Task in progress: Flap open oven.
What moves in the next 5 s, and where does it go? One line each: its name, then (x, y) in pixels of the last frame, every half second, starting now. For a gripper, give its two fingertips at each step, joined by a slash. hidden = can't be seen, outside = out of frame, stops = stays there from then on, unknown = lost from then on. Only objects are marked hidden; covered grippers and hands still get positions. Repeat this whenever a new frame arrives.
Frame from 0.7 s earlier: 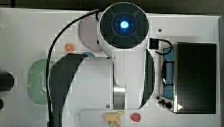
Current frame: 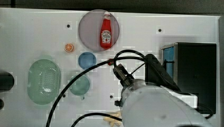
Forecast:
blue oven door with black handle: (168, 73) (168, 73) (168, 73) (168, 73) (168, 73) (168, 73) (168, 73) (167, 73) (164, 73) (157, 72) (151, 72)
gripper: (139, 96)/(123, 74) (131, 88)/(125, 80) (137, 92)/(131, 86) (169, 86)/(162, 84) (180, 81)/(173, 80) (176, 81)/(170, 80) (174, 80)/(168, 79) (173, 78)/(168, 77) (167, 76)/(162, 76) (154, 73)/(149, 73) (138, 74)/(134, 74)

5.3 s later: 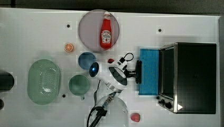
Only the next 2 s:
gripper: (136, 75)/(132, 76) (134, 70)/(130, 70) (122, 53)/(118, 50) (129, 62)/(124, 56) (139, 68)/(133, 60)

